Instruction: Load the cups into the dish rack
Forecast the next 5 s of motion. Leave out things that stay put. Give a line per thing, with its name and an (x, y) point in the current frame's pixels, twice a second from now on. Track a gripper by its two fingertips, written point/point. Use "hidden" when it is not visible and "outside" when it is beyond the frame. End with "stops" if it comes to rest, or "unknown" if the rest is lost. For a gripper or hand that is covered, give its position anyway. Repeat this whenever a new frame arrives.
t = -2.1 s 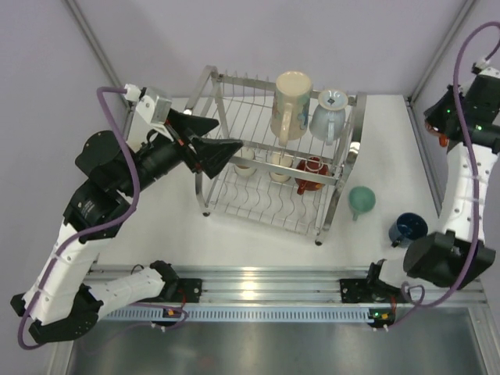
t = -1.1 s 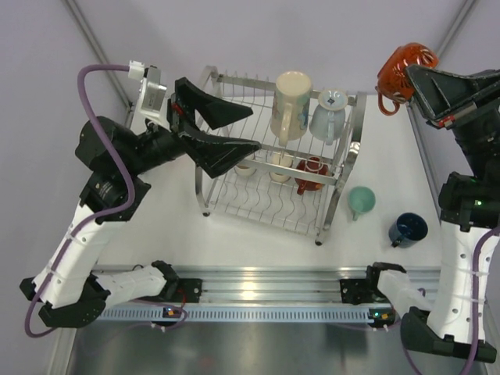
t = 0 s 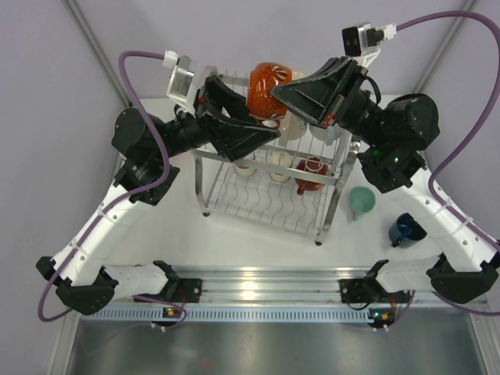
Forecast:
red-orange patterned cup: (270, 92) (266, 95) (268, 122) (270, 149) (275, 183) (284, 233) (272, 231) (273, 220) (281, 216) (289, 211) (297, 204)
robot's left gripper: (277, 111)/(278, 131) (275, 123)/(275, 126) (277, 140)/(277, 143) (268, 164)/(268, 167) (271, 208)/(272, 211) (272, 247)/(273, 250) (257, 247)/(259, 250) (262, 236)/(264, 238) (274, 227)/(277, 228) (278, 228)/(281, 230) (290, 218)/(293, 219)
robot's right gripper: (271, 89)/(270, 89) (269, 94)/(268, 93) (280, 109)/(273, 105) (290, 137)/(278, 127) (341, 131)/(334, 115) (379, 137)/(371, 118) (386, 141)/(384, 123) (391, 148)/(392, 131) (394, 151)/(398, 135) (393, 154)/(398, 137) (387, 150)/(394, 138)

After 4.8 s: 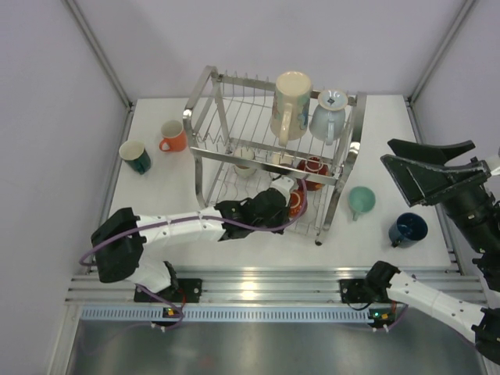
red-orange patterned cup: (294, 205) (302, 203) (305, 204) stops
robot's left gripper: (285, 221)/(288, 222) (293, 219)/(296, 220) (296, 220)/(298, 221) (297, 217)/(302, 220) (295, 218)/(302, 221) (290, 216)/(298, 220) (278, 233)/(286, 237) (276, 248)/(281, 254) (273, 248)/(276, 257) (266, 241)/(266, 253) (250, 224)/(251, 237)
robot's right gripper: (386, 153)/(393, 139) (392, 151)/(399, 139) (392, 150)/(401, 140) (392, 149)/(402, 140) (389, 149)/(400, 141) (387, 148)/(400, 145) (402, 130)/(428, 140) (411, 122)/(445, 135) (417, 123)/(455, 135) (411, 148)/(443, 160) (384, 177)/(397, 184)

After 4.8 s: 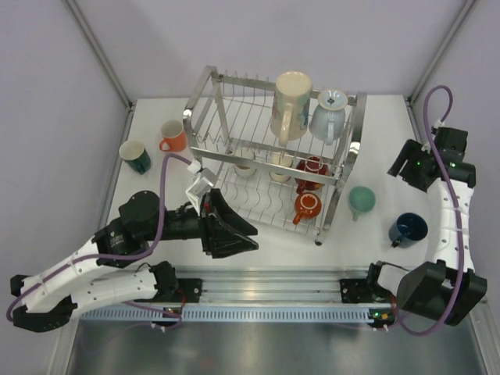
mint green teacup: (362, 201) (362, 201) (362, 200) (363, 194) (389, 145) (396, 128) (383, 129) (368, 137) (364, 152) (361, 162) (358, 165)
robot's left gripper: (257, 232)/(258, 245) (247, 215)/(250, 228) (247, 209)/(250, 222) (253, 205)/(257, 217) (260, 195)/(265, 207) (272, 188)/(276, 200) (281, 186)/(284, 199) (305, 176)/(308, 189) (332, 170)/(332, 182) (341, 184)/(339, 191) (342, 186)/(339, 193)
robot's right gripper: (390, 172)/(409, 182) (373, 190)/(383, 196) (371, 196)/(378, 201) (371, 198)/(372, 199) (401, 143)/(401, 144) (411, 126)/(411, 126) (401, 114)/(401, 114) (380, 121)/(380, 121) (373, 135)/(373, 134) (368, 141)/(368, 140) (366, 141)/(366, 141)

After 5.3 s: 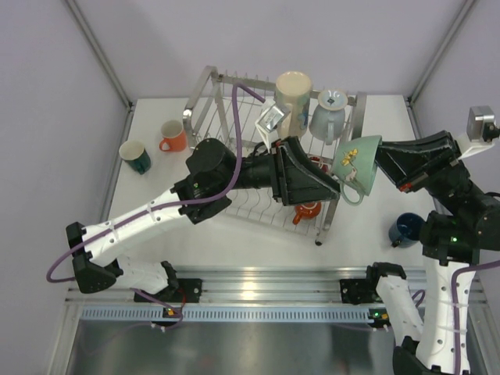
mint green teacup: (356, 166) (354, 167) (354, 168) (355, 168) (356, 167) (346, 182) (320, 201) (294, 219) (275, 227) (268, 213) (265, 205)
robot's left gripper: (342, 187)/(340, 194) (341, 184)/(340, 192) (348, 184)/(347, 191) (354, 191)/(352, 195) (357, 197)/(357, 198) (347, 210)/(346, 211) (313, 239)/(313, 241) (279, 249)/(281, 251) (263, 243)/(266, 244) (257, 231)/(259, 231) (257, 220)/(259, 221)
robot's right gripper: (366, 142)/(366, 142) (366, 144)/(366, 144) (365, 144)/(365, 144) (364, 142)/(364, 142) (365, 144)/(365, 144) (362, 155)/(363, 149) (358, 166)/(366, 143) (366, 160)/(382, 137) (370, 158)/(393, 136) stops

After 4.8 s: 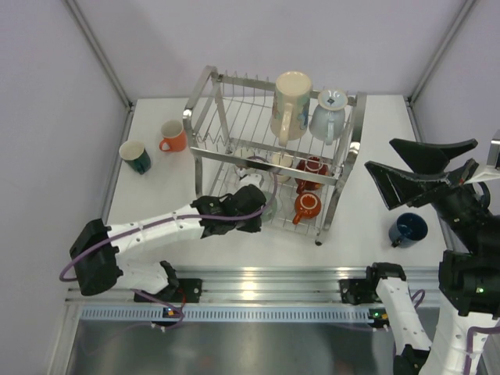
mint green teacup: (264, 207) (268, 202) (274, 200) stops
robot's left gripper: (257, 223)/(259, 224) (262, 216)/(264, 216) (266, 215)/(269, 216) (269, 213)/(274, 214) (268, 214)/(277, 216) (262, 219)/(271, 221) (262, 241)/(270, 245) (255, 259)/(261, 264) (262, 227)/(264, 237) (258, 120)/(271, 126) (223, 94)/(238, 95)
robot's right gripper: (369, 159)/(392, 138) (368, 158)/(391, 140) (367, 158)/(390, 141) (366, 159)/(390, 141) (367, 158)/(391, 141) (366, 159)/(390, 143) (364, 160)/(386, 149) (369, 154)/(393, 158) (386, 147)/(408, 163) (396, 141)/(421, 163) (398, 155)/(425, 174)

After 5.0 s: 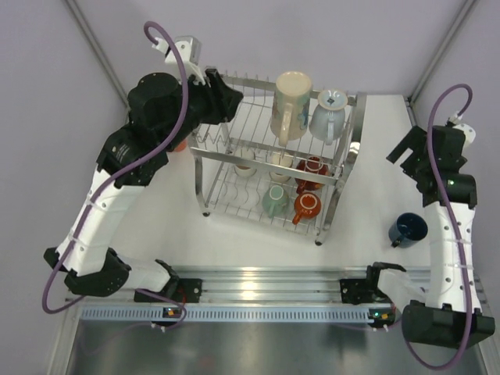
dark blue mug: (408, 230) (408, 230) (408, 230) (408, 230) (405, 227) (400, 217) (395, 208) (390, 203) (402, 175) (436, 105) (423, 55)
robot's left gripper: (225, 93)/(240, 94) (216, 113)/(231, 115) (228, 126)/(242, 129) (229, 130)/(243, 133) (224, 130)/(239, 132) (217, 124)/(232, 125) (212, 121)/(228, 123) (206, 122)/(222, 123) (210, 118)/(226, 120) (224, 114)/(237, 119) (249, 105)/(259, 112)
robot's right gripper: (397, 154)/(425, 173) (395, 186)/(417, 203) (416, 207)/(432, 232) (414, 219)/(426, 244) (417, 223)/(423, 243) (412, 203)/(417, 211) (404, 193)/(414, 203) (397, 204)/(403, 209) (401, 195)/(402, 196) (448, 111)/(449, 113) (424, 59)/(425, 61)

